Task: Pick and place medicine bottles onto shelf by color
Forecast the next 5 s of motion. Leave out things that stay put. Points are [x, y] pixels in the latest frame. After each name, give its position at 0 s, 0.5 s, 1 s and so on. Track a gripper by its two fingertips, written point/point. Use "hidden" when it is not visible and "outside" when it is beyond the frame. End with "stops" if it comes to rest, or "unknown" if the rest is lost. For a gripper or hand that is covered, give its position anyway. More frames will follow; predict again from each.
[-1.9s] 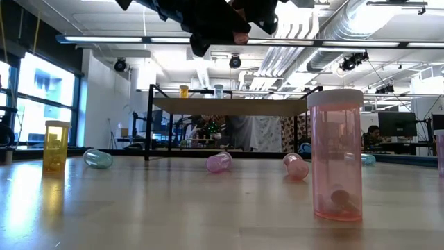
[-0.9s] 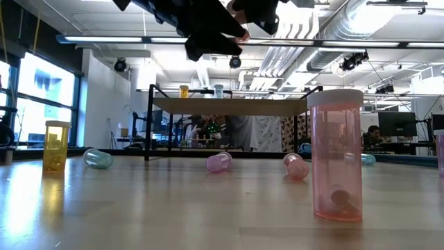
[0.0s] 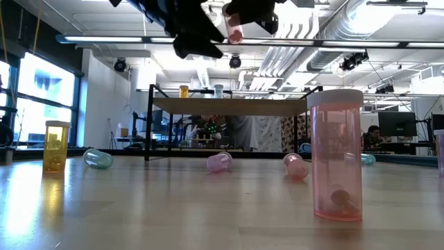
pink medicine bottle: [233, 23] [249, 10] [265, 40] [254, 78] [251, 93] stops
robot's left gripper: [222, 55]/[223, 42] [209, 44]/[211, 34] [202, 47]/[207, 39] [196, 52]/[203, 47] [192, 53]/[200, 50] [192, 53]/[200, 50] [192, 54]/[200, 50] [192, 54]/[200, 51] [193, 54]/[200, 51] stops
robot's right gripper: [230, 16]/[231, 24] outside/[251, 4] [263, 33]/[265, 36] [250, 75]/[252, 76] [247, 91]/[249, 92] [248, 92]/[250, 93] [248, 91]/[251, 93] [256, 93]/[259, 95] [270, 75]/[273, 80] [307, 46]/[313, 58] [366, 58]/[372, 69]

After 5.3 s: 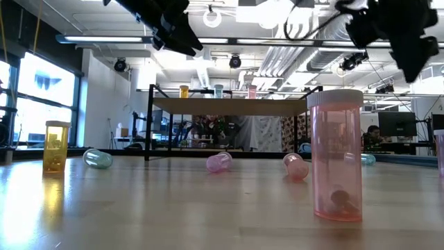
purple medicine bottle: [443, 153] [443, 153] [443, 153] [443, 153] [443, 153] [432, 133] [343, 62] [309, 56] [288, 59] [284, 78] [287, 84]
robot's left gripper: [196, 54]/[202, 49] [195, 54]/[202, 49] [195, 55]/[202, 49] [195, 55]/[202, 49] [195, 55]/[202, 49] [195, 55]/[202, 49] [195, 55]/[202, 49] [191, 60]/[198, 55] stops
robot's right gripper: [404, 71]/[412, 84] [434, 109]/outside [438, 132]/outside [440, 139]/outside [442, 140]/outside [421, 117]/[430, 123] [336, 50]/[344, 59] [290, 33]/[297, 39] [289, 58]/[294, 61] [279, 77]/[283, 80] [289, 75]/[293, 77]

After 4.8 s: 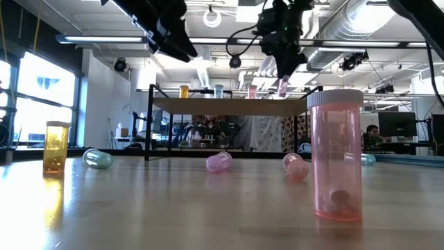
purple medicine bottle: [283, 85] [293, 82] [289, 93] stops
robot's left gripper: [190, 61]/[196, 56] [190, 61]/[196, 57] [190, 61]/[196, 57] [190, 61]/[196, 57] [188, 63]/[195, 59] [188, 63]/[194, 59] [188, 63]/[194, 59] [188, 63]/[194, 59] [187, 64]/[194, 60] [172, 57]/[177, 51] [159, 49]/[158, 39]
robot's right gripper: [281, 79]/[285, 81] [291, 75]/[295, 78] [286, 87]/[290, 89] [287, 88]/[290, 90] [286, 88]/[289, 90] [285, 88]/[289, 90] [286, 88]/[291, 91] [285, 88]/[290, 91] [287, 86]/[291, 89] [278, 60]/[284, 64] [289, 41]/[295, 47]

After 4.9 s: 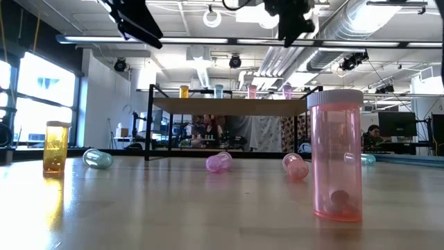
pink medicine bottle: [336, 155] [336, 155] [336, 155] [336, 155] [336, 155] [336, 155] [336, 155] [336, 155] [336, 155] [290, 110] [249, 39]
robot's left gripper: [162, 48]/[163, 39] [156, 38]/[150, 24] [152, 14]/outside [134, 2]/outside outside outside outside outside outside outside [149, 5]/outside
robot's right gripper: [281, 42]/[287, 48] [317, 31]/[325, 41] [344, 32]/[352, 48] outside/[326, 18] outside/[334, 9] [370, 18]/[314, 63] [374, 93]/[308, 118] [355, 117]/[304, 131] [346, 121]/[313, 131] [304, 90]/[285, 105] [238, 16]/[240, 27]

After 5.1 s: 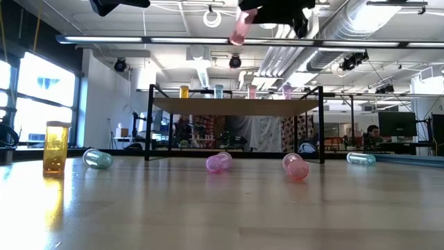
pink medicine bottle: [243, 25] [268, 25] [271, 43] [255, 73] [255, 78] [255, 84] [255, 88] stops
robot's left gripper: [151, 7]/outside [161, 20]/outside [165, 31]/[172, 15] [166, 35]/[173, 20] [165, 35]/[173, 21] [166, 35]/[173, 21] [165, 35]/[173, 21] [165, 36]/[172, 22] stops
robot's right gripper: [242, 10]/[246, 20] [266, 15]/[270, 20] [268, 35]/[272, 39] [251, 65]/[254, 68] [250, 80]/[253, 82] [250, 82]/[253, 84] [251, 82]/[254, 85] [247, 85]/[251, 88] [250, 85]/[254, 88] stops

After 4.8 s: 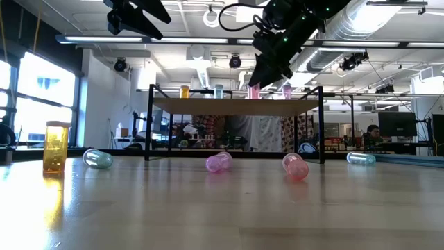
yellow medicine bottle: [55, 147] [55, 147] [55, 147] [55, 147] [55, 147] [55, 147] [55, 147] [55, 147] [70, 130] [142, 92] [168, 71]
robot's left gripper: [163, 38]/[171, 24] [163, 38]/[171, 24] [150, 47]/[158, 32] [109, 50]/[108, 32] [76, 101]/[69, 89] [68, 134]/[60, 129] [70, 148]/[62, 146] [69, 147]/[65, 146] [73, 138]/[70, 136] [152, 92]/[154, 87] [180, 65]/[183, 62]
robot's right gripper: [250, 85]/[255, 89] [250, 84]/[255, 87] [253, 66]/[258, 71] [256, 46]/[261, 51] [256, 47]/[261, 52] stops

